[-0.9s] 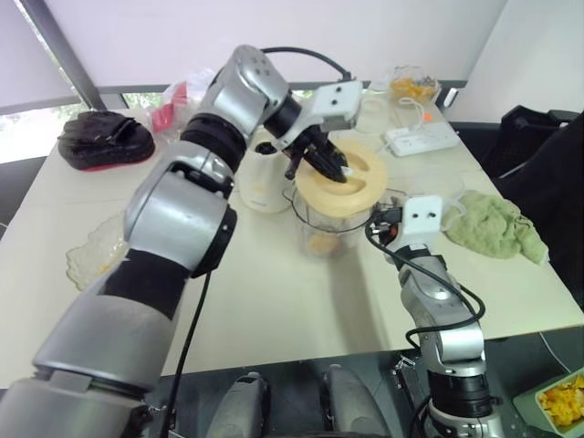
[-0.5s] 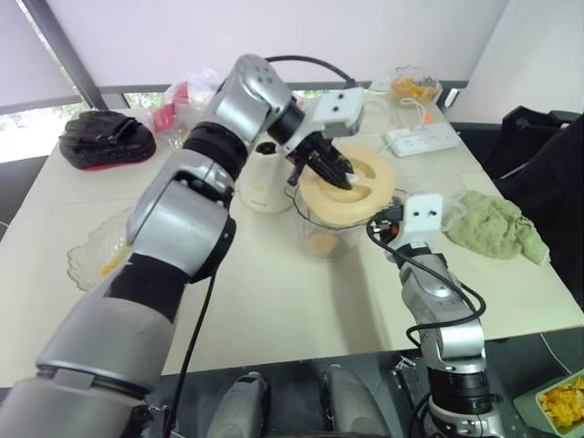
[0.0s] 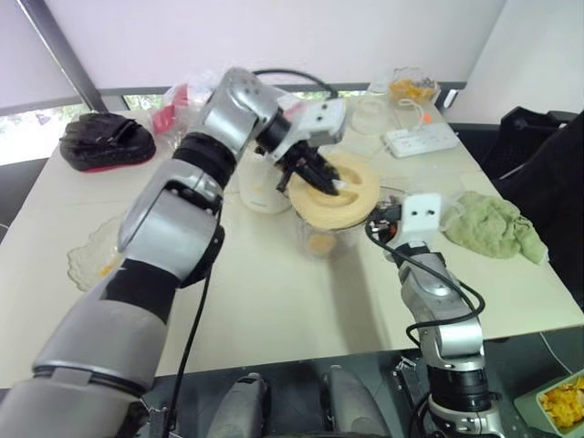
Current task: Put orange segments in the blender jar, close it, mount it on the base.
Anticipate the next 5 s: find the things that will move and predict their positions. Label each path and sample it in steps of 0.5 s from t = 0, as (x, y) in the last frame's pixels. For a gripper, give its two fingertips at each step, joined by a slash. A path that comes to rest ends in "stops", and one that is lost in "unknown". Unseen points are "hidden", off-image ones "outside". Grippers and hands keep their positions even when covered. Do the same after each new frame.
yellow blender lid: (334, 190) (331, 193) (334, 195) (336, 195) (338, 194) (339, 193) (334, 192) (329, 195) (328, 196) (336, 130) (353, 27)
clear blender jar: (332, 214) (332, 214) (333, 216) (334, 216) (336, 217) (337, 217) (334, 216) (331, 217) (329, 217) (334, 163) (346, 79)
orange segments: (321, 242) (322, 243) (323, 244) (324, 245) (326, 245) (327, 245) (325, 244) (322, 245) (320, 244) (322, 193) (328, 117)
left gripper: (338, 194)/(340, 180) (337, 198)/(339, 184) (340, 199)/(342, 186) (342, 198)/(342, 185) (344, 196)/(343, 183) (345, 195)/(344, 180) (342, 187)/(337, 164) (352, 141)/(332, 120) (304, 75)/(272, 63) (255, 222)/(231, 197) (266, 230)/(238, 208)
right gripper: (387, 204)/(398, 199) (386, 203)/(397, 198) (386, 205)/(397, 199) (387, 206)/(398, 201) (388, 207)/(399, 202) (389, 206)/(400, 200) (386, 204)/(396, 199) (383, 203)/(394, 198) (381, 203)/(392, 198) (391, 146)/(402, 140) (403, 54)/(416, 49)

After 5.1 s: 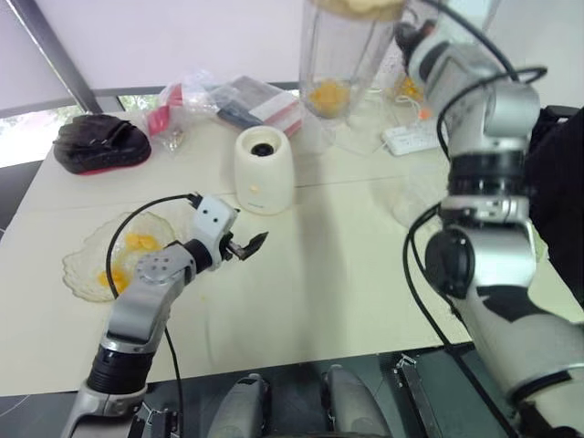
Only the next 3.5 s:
yellow blender lid: (358, 0) (239, 0) (237, 25) (241, 34) (247, 49) stops
clear blender jar: (349, 57) (245, 59) (247, 90) (250, 97) (256, 107) stops
orange segments: (329, 97) (245, 106) (250, 130) (254, 135) (260, 144) stops
left gripper: (268, 232)/(240, 211) (265, 235)/(235, 214) (261, 236)/(231, 215) (261, 237)/(231, 215) (263, 238)/(234, 215) (262, 237)/(234, 214) (262, 236)/(234, 211) (253, 224)/(223, 202)
right gripper: (406, 29)/(420, 25) (297, 28)/(310, 25) (295, 55)/(308, 51) (298, 63)/(311, 58) (303, 76)/(316, 72) (296, 87)/(328, 79) (294, 116)/(331, 102) (309, 180)/(337, 157)

